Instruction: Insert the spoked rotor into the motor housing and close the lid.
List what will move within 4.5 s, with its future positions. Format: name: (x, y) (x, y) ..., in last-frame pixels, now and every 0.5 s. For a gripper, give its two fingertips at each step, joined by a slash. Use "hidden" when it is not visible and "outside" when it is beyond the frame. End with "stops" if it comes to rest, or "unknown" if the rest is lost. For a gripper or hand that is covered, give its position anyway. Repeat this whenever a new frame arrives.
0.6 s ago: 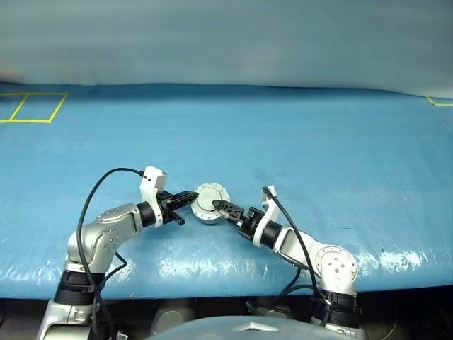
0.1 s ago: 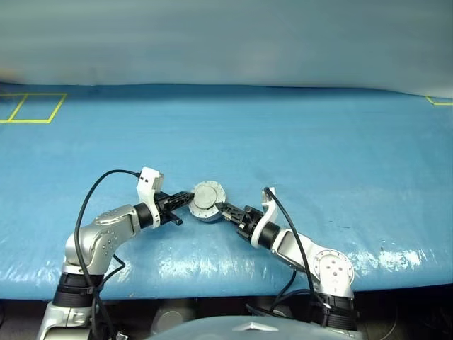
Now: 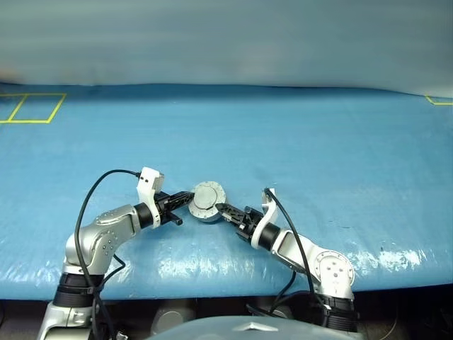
round silver motor housing with lid: (207, 201) (208, 186) (208, 171) (201, 167) (189, 177) (189, 185) (182, 160) (174, 135) (169, 141) (166, 149)
left gripper: (195, 193)/(192, 198) (191, 185)/(190, 195) (186, 178)/(188, 192) (184, 172)/(188, 190) (186, 170)/(190, 189) (191, 174)/(191, 191) (185, 150)/(184, 165) (178, 125)/(177, 138) (172, 131)/(170, 146) (158, 157)/(154, 177)
right gripper: (215, 205)/(219, 213) (217, 190)/(220, 199) (218, 175)/(221, 185) (212, 171)/(215, 181) (202, 181)/(206, 191) (209, 185)/(218, 191) (216, 198)/(233, 190) (218, 211)/(241, 190) (215, 212)/(239, 191) (213, 214)/(236, 193)

